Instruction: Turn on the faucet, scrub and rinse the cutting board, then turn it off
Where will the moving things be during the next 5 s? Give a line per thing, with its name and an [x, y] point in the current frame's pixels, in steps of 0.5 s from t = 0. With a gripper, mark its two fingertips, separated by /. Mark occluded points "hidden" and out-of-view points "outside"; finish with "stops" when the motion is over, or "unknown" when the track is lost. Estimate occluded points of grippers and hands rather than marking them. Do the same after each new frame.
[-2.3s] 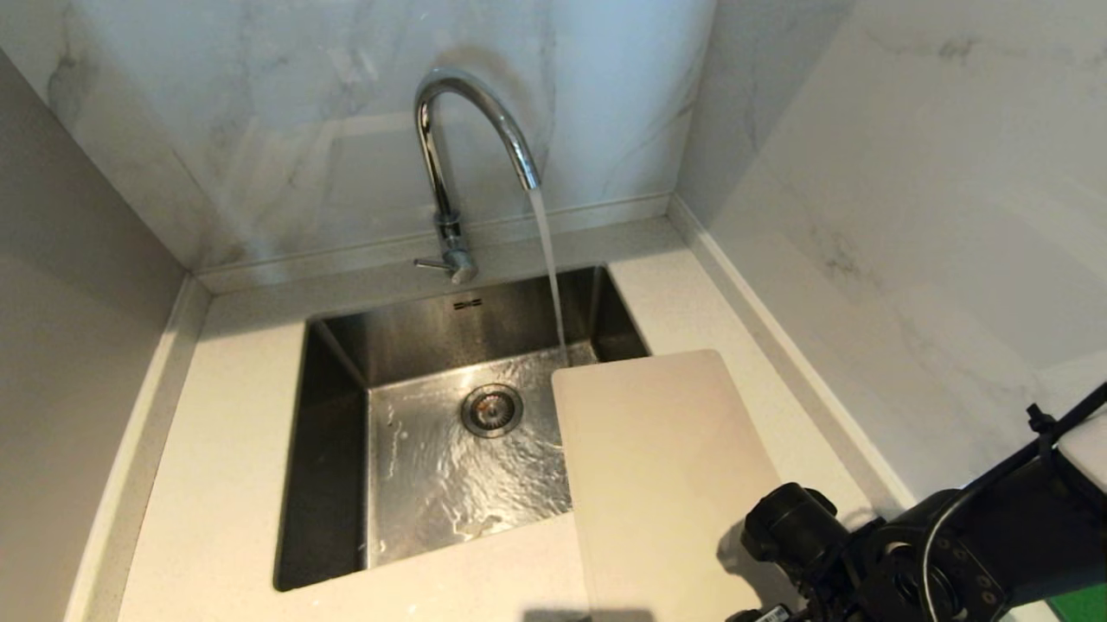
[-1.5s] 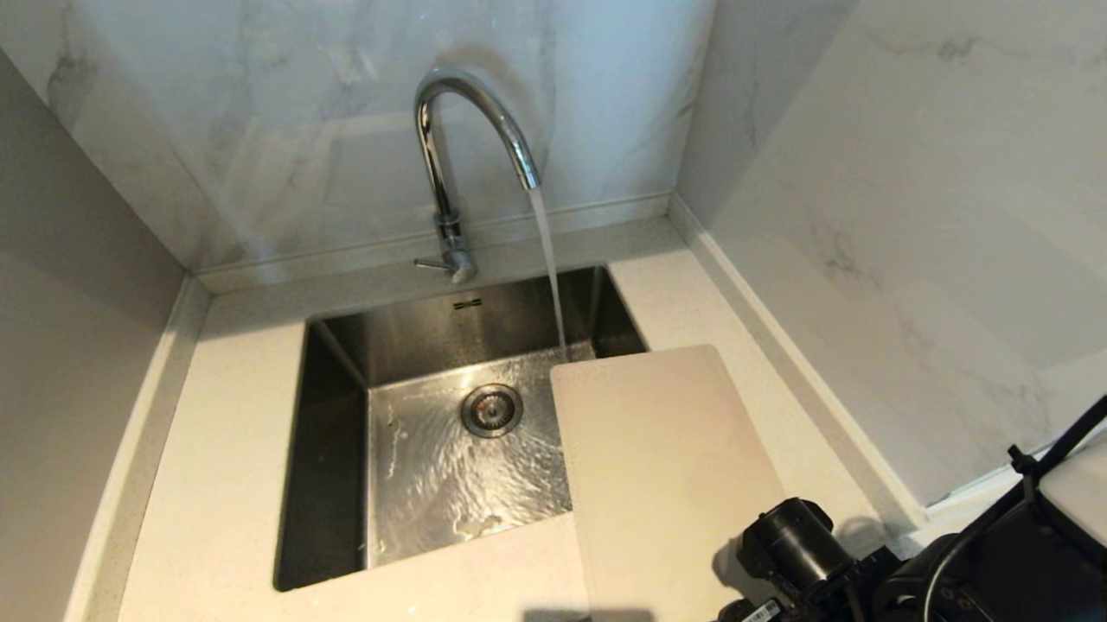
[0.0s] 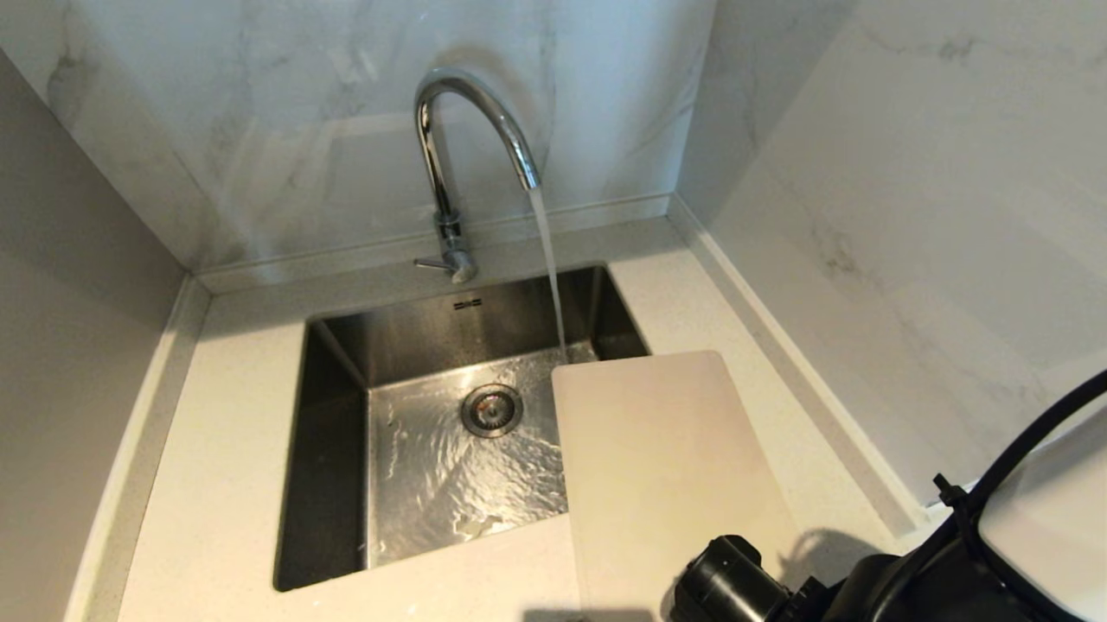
beige cutting board: [675, 505] [675, 505] [675, 505] [675, 505] [675, 505] [675, 505] [675, 505] [678, 515] [691, 521] [707, 523] [724, 525]

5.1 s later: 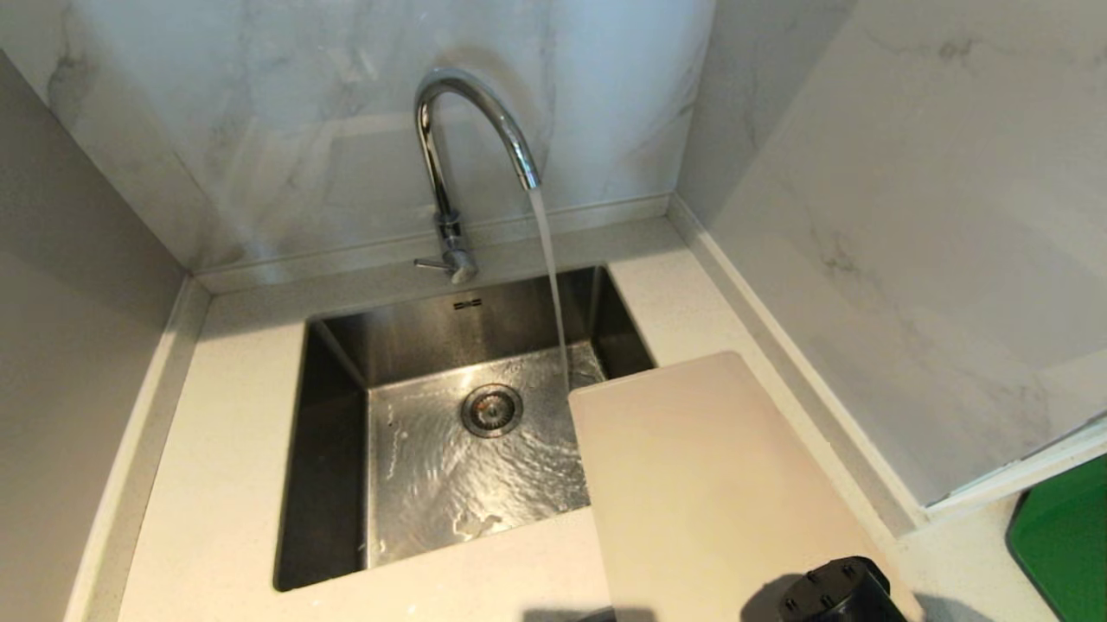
beige cutting board: [728, 525] [764, 524] [773, 506] [765, 478] [757, 451] [714, 476] [665, 496] [628, 496] [595, 489] [563, 483] [562, 475]
robot's right gripper: outside outside/[813, 619] [840, 604]/[831, 590] [840, 551]/[833, 540] [818, 498]/[811, 487] [779, 519]/[773, 508] [740, 537]/[732, 529] [735, 517]/[727, 511] [707, 502]/[699, 497] [668, 486]/[660, 482] [661, 472]/[653, 469]

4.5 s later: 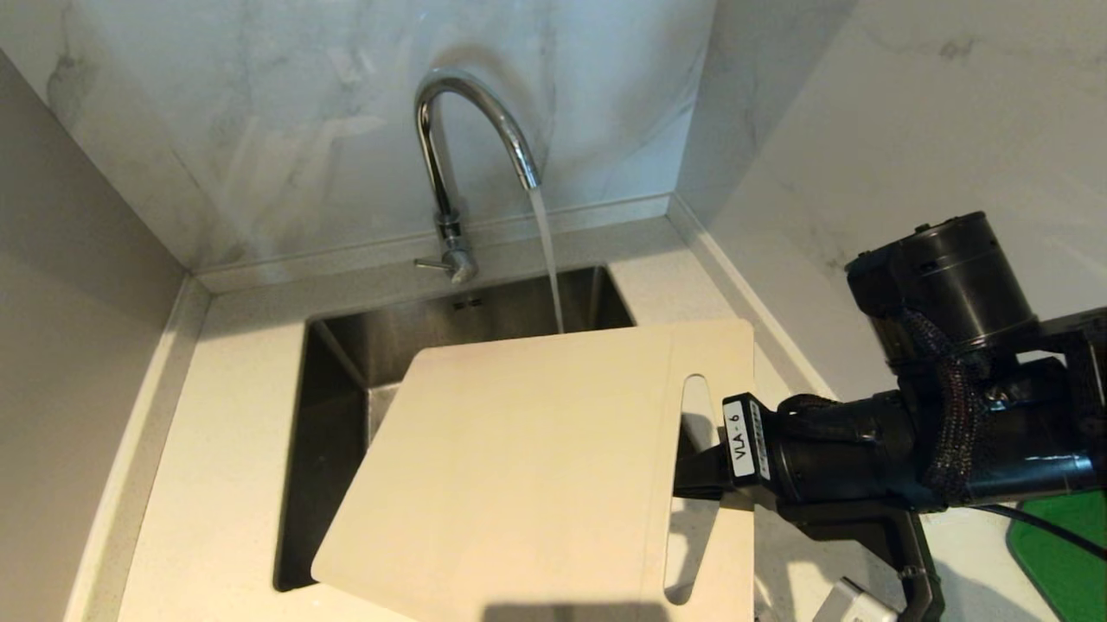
beige cutting board: [560, 482] [562, 475] [564, 467] [565, 428] [565, 383] [551, 380] [541, 397] [540, 400] [531, 388] [523, 383] [508, 385]
robot's right gripper: [667, 486]/[659, 482] [660, 469]/[652, 466] [655, 450]/[647, 448] [649, 389]/[642, 386] [645, 360]/[638, 357] [628, 370]/[622, 367] [619, 388]/[612, 385] [615, 393]/[609, 390] [607, 375]/[602, 372] [606, 377]/[601, 374] [591, 375]/[586, 372]

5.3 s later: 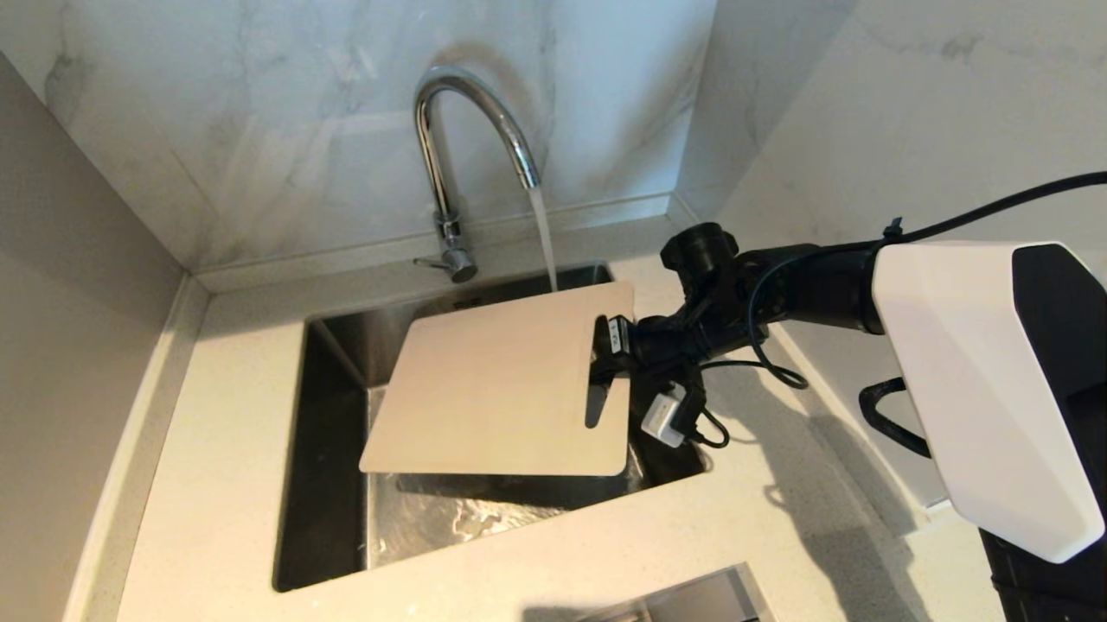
beige cutting board: [507, 387] [497, 388] [491, 400] [491, 406] [513, 417] [541, 413] [549, 387] [545, 358] stops
robot's right gripper: [588, 380]/[583, 377] [576, 379]/[571, 376] [572, 390]/[567, 388] [575, 390]/[570, 387] [594, 410]/[588, 407] [634, 422]/[629, 418] [632, 380]/[627, 376] [627, 355]/[622, 352] [625, 344]/[621, 341] [622, 349]/[617, 346] [616, 354]/[612, 351]

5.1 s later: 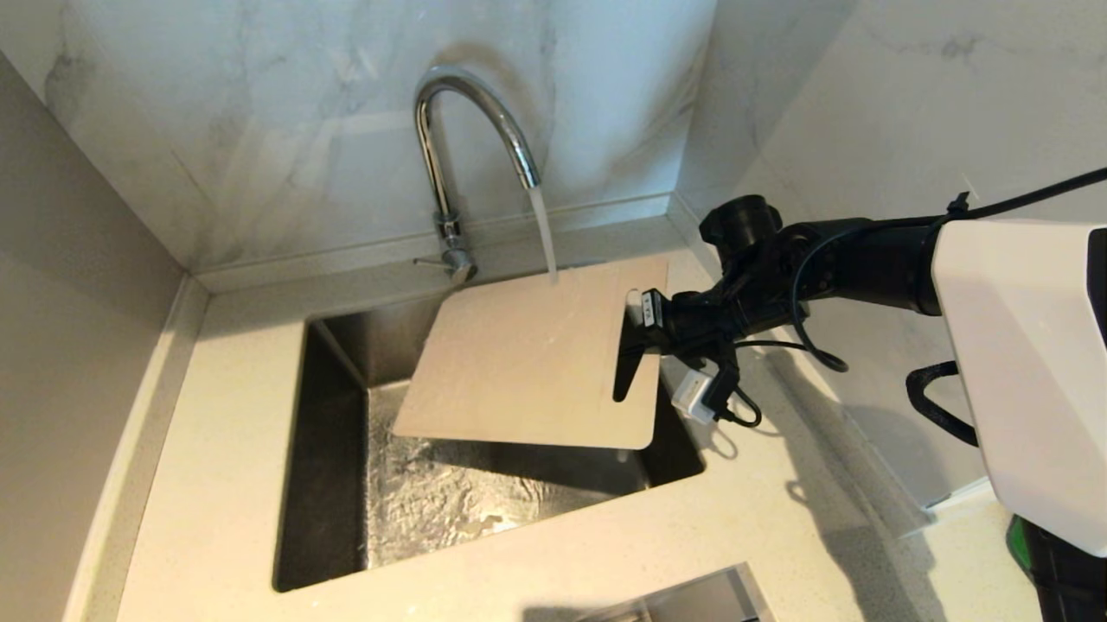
beige cutting board: [541, 358] [527, 361] [476, 387] [471, 386] [459, 381] [452, 377] [450, 377] [448, 379] [450, 392] [470, 404] [477, 406]
yellow and green sponge: hidden hidden hidden hidden hidden hidden [17, 199] [256, 217] [441, 283] [441, 325] [400, 342]
robot's left gripper: outside outside outside outside outside outside [27, 192]/[31, 192] [274, 209]/[276, 207] [446, 275]/[448, 274] [448, 324]/[451, 323] [396, 340]/[397, 339]
robot's right gripper: [616, 354]/[612, 351] [609, 356]/[604, 352] [572, 373]/[566, 370] [572, 367]/[566, 363] [572, 364]/[566, 360] [570, 358]/[565, 354] [570, 357]/[564, 353] [568, 359]/[563, 355] [566, 369]/[560, 365] stops

